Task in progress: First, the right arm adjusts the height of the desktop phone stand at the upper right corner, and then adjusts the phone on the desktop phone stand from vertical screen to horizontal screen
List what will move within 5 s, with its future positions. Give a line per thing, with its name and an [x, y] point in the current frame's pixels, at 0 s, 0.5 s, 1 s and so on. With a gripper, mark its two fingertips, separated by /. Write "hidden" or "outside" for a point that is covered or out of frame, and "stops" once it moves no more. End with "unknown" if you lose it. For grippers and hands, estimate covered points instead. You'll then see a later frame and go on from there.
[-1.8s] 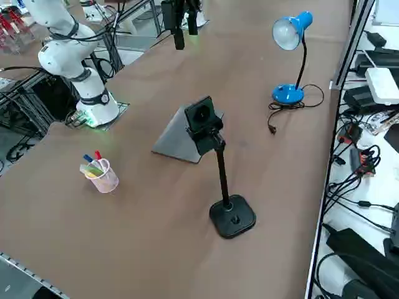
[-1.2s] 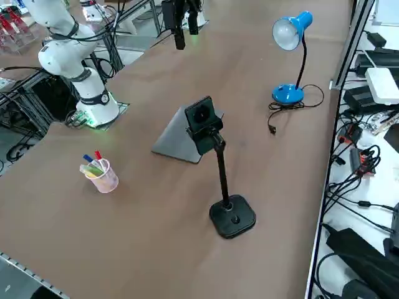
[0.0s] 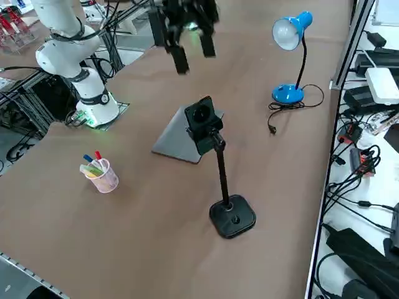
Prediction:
black smartphone: [203, 125] [203, 125] [203, 125] [203, 125] [203, 126] [203, 128] [203, 129] [204, 136] [206, 145] [208, 153] [208, 153]
black desktop phone stand: [223, 183] [223, 183] [223, 183] [223, 183] [223, 183] [223, 184] [223, 185] [224, 188] [224, 191] [225, 194] [225, 194]
gripper: [183, 73]/[210, 57] [201, 113]/[229, 97] [201, 136]/[226, 121] [202, 145]/[225, 133] [204, 146]/[225, 136] [210, 144]/[220, 140] [211, 145]/[220, 141] [212, 154]/[221, 150] [214, 164]/[222, 160] [216, 170]/[225, 167] [209, 175]/[231, 165]

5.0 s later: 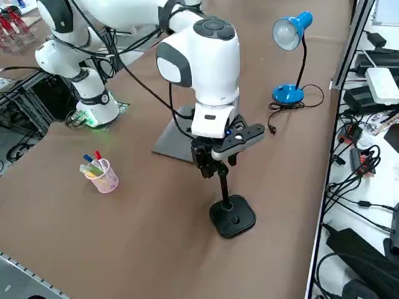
gripper: [209, 175]/[231, 165] [206, 155]/[231, 141] [228, 125]/[243, 112] [237, 127]/[240, 114] [243, 150]/[233, 140] [239, 162]/[223, 152] [227, 170]/[211, 159] [218, 172]/[203, 160] [213, 177]/[199, 165] [209, 177]/[200, 169] [208, 175]/[204, 171]

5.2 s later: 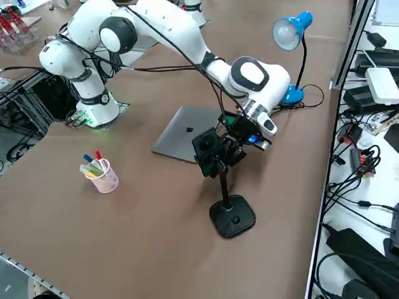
gripper: [210, 175]/[206, 172] [214, 175]/[209, 171] [215, 174]/[212, 171] [219, 171]/[216, 169] [223, 168]/[219, 166] [225, 162]/[222, 160] [225, 158]/[222, 156] [225, 155]/[222, 153] [225, 153]/[222, 150] [224, 151]/[221, 148] [222, 150]/[219, 146]

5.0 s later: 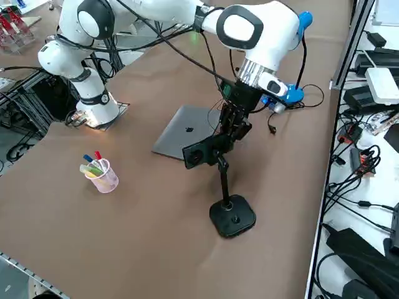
gripper: [222, 150]/[219, 146] [224, 147]/[220, 140] [233, 141]/[222, 127] [235, 110]/[228, 97] [224, 81]/[224, 66] [207, 60]/[213, 46] [188, 48]/[198, 35] [175, 44]/[186, 32] [165, 44]/[177, 32] [165, 41]/[178, 29] [173, 39]/[184, 25]

